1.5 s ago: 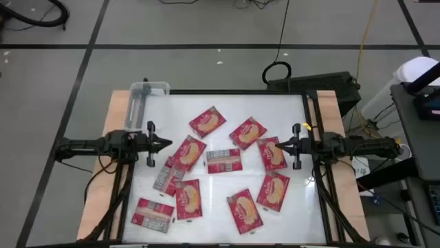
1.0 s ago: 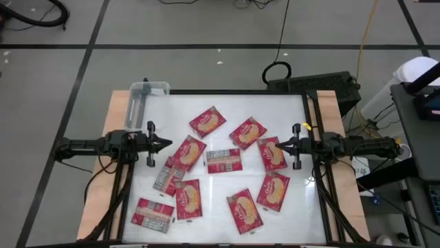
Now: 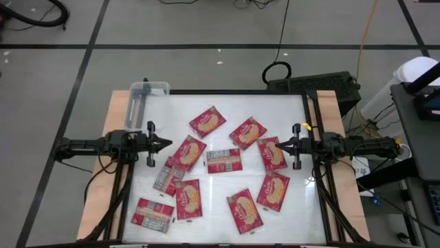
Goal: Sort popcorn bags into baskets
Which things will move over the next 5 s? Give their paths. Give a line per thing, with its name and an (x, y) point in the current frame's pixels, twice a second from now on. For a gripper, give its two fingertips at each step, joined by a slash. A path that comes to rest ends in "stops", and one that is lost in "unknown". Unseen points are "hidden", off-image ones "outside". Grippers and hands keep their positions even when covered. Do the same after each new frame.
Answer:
robot's left gripper: (173, 142)/(173, 144) (173, 142)/(173, 144) (173, 142)/(173, 144) (173, 142)/(173, 144) (173, 142)/(173, 144) (172, 142)/(172, 143) (172, 142)/(172, 143) (172, 142)/(172, 143) (172, 142)/(172, 143) (168, 136)/(168, 137) (162, 118)/(163, 119)
robot's right gripper: (275, 147)/(275, 147) (275, 147)/(275, 147) (275, 147)/(275, 147) (275, 147)/(275, 147) (277, 145)/(277, 145) (282, 133)/(282, 133) (271, 121)/(271, 121) (257, 125)/(257, 125) (244, 130)/(244, 130) (235, 139)/(235, 139) (237, 143)/(237, 143)

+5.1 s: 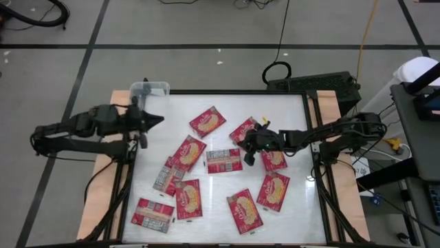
red popcorn bag: (247, 133) (247, 133) (247, 133) (247, 133) (247, 133) (247, 133) (247, 134) (243, 136) (236, 138) (231, 140) (225, 142)
robot's left gripper: (166, 119)/(167, 120) (182, 131)/(182, 132) (188, 132)/(188, 134) (198, 145)/(198, 146) (205, 147)/(205, 148) (205, 146)/(205, 148) (205, 147)/(205, 148) (205, 146)/(205, 148) (205, 142)/(206, 151) (216, 136)/(217, 148) (222, 144)/(221, 147)
robot's right gripper: (237, 144)/(237, 144) (247, 148)/(247, 147) (248, 145)/(250, 139) (253, 148)/(256, 141) (251, 141)/(252, 133) (242, 153)/(241, 145) (240, 152)/(240, 150) (231, 149)/(231, 149) (226, 149)/(226, 149) (221, 150)/(221, 150) (220, 151)/(220, 151)

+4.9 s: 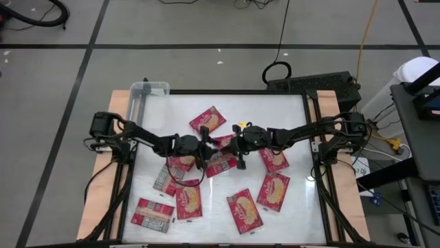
red popcorn bag: (227, 143) (220, 139) (213, 135) (203, 127) (192, 118) (175, 99) (152, 73) (150, 83) hidden hidden hidden
robot's left gripper: (222, 142)/(221, 148) (214, 141)/(214, 141) (200, 134)/(200, 135) (191, 153)/(190, 153) (185, 140)/(185, 141) (167, 106)/(167, 107) (142, 74)/(143, 74) (143, 86)/(143, 86) (144, 74)/(145, 75) (143, 100)/(144, 100) (147, 107)/(148, 109)
robot's right gripper: (220, 151)/(220, 151) (231, 143)/(231, 141) (237, 141)/(238, 133) (227, 146)/(229, 137) (222, 152)/(224, 144) (222, 153)/(224, 144) stops

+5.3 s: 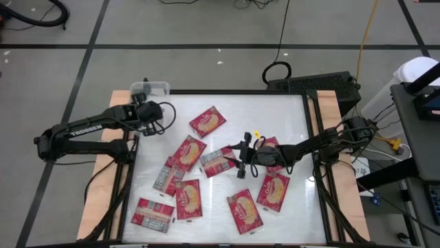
robot's left gripper: (151, 108)/(151, 111) (152, 112)/(152, 114) (152, 115)/(153, 118) (149, 109)/(151, 117) (144, 101)/(147, 108) (166, 111)/(168, 114) (185, 134)/(186, 138) (186, 141)/(187, 145) (190, 143)/(191, 146) (191, 144)/(192, 147) (192, 148)/(192, 152)
robot's right gripper: (223, 156)/(225, 147) (223, 157)/(225, 148) (224, 164)/(226, 156) (225, 165)/(226, 156) (225, 165)/(226, 156) (224, 155)/(227, 147) (219, 142)/(222, 134) (219, 129)/(221, 122) (220, 126)/(222, 117) (220, 129)/(221, 127) (217, 142)/(217, 142)

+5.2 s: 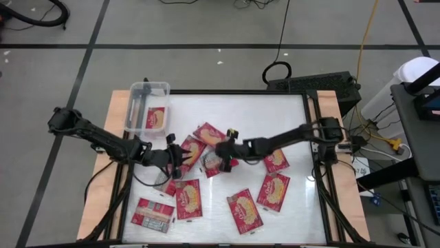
red popcorn bag: (211, 137) (214, 147) (214, 147) (214, 147) (214, 147) (214, 147) (214, 147) (214, 147) (216, 147) stops
robot's left gripper: (191, 153)/(192, 157) (191, 151)/(193, 162) (192, 146)/(194, 156) (193, 143)/(195, 152) (193, 142)/(195, 149) (194, 138)/(196, 144) (200, 138)/(201, 145) (199, 141)/(201, 148) (201, 142)/(202, 149) (199, 132)/(201, 139) (198, 128)/(200, 142)
robot's right gripper: (217, 150)/(217, 150) (223, 165)/(223, 165) (224, 163)/(225, 161) (224, 162)/(225, 157) (225, 159)/(225, 153) (226, 153)/(230, 146) (227, 152)/(232, 148) (227, 152)/(233, 148) (226, 151)/(228, 149) (227, 145)/(227, 145) (230, 145)/(230, 145)

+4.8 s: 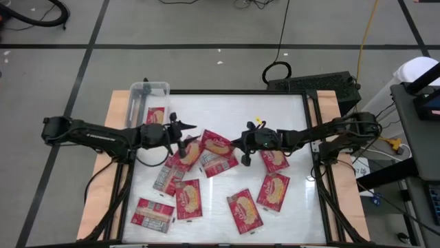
red popcorn bag: (217, 144) (217, 147) (216, 148) (214, 142) (210, 130) (209, 121) (215, 127) (216, 134) (215, 139) (213, 144) (214, 146)
robot's left gripper: (197, 127)/(199, 137) (201, 131)/(202, 146) (206, 140)/(207, 150) (208, 140)/(208, 141) (197, 125)/(197, 125) (193, 118)/(193, 119) (198, 128)/(198, 128) (197, 132)/(198, 135) (179, 114)/(185, 126) (192, 132)/(194, 141) (204, 139)/(205, 145)
robot's right gripper: (230, 144)/(230, 143) (230, 148)/(230, 147) (230, 146)/(230, 146) (230, 142)/(230, 141) (231, 136)/(235, 128) (220, 136)/(223, 127) (213, 142)/(214, 131) (212, 139)/(212, 138) (215, 147)/(215, 146) (217, 152)/(217, 152) (218, 153)/(218, 153)

